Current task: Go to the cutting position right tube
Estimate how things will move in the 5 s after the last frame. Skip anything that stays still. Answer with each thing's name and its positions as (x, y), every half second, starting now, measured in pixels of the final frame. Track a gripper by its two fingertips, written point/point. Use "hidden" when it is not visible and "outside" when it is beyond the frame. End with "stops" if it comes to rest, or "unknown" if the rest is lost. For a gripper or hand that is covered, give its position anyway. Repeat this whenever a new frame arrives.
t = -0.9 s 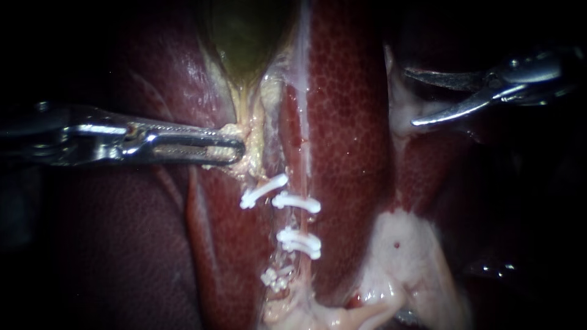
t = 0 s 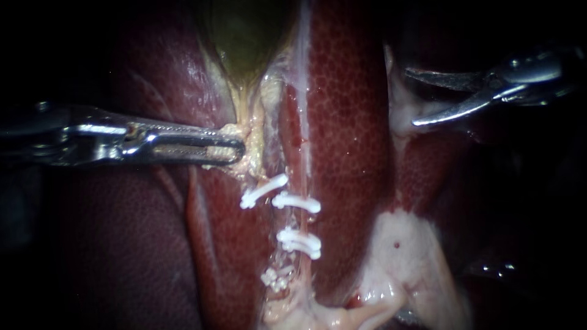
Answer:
green gallbladder with pale neck: (246, 64) (245, 63) (244, 62) (233, 62) stops
white surgical clip: (262, 191) (259, 191) (256, 192) (220, 179) (213, 175) stops
left gripper: (245, 145)/(242, 153) (240, 134)/(238, 143) (236, 123)/(233, 133) (199, 93)/(196, 103) (192, 88)/(190, 98) (193, 88)/(191, 98) (194, 89)/(192, 99) stops
right gripper: (405, 71)/(413, 124) (405, 71)/(412, 124) (405, 72)/(411, 124) (402, 74)/(409, 127) (394, 94)/(399, 146) (367, 154)/(368, 201) (340, 179)/(339, 222) (314, 204)/(311, 242) (298, 212)/(300, 249) (283, 220)/(290, 256) (271, 218)/(280, 252)

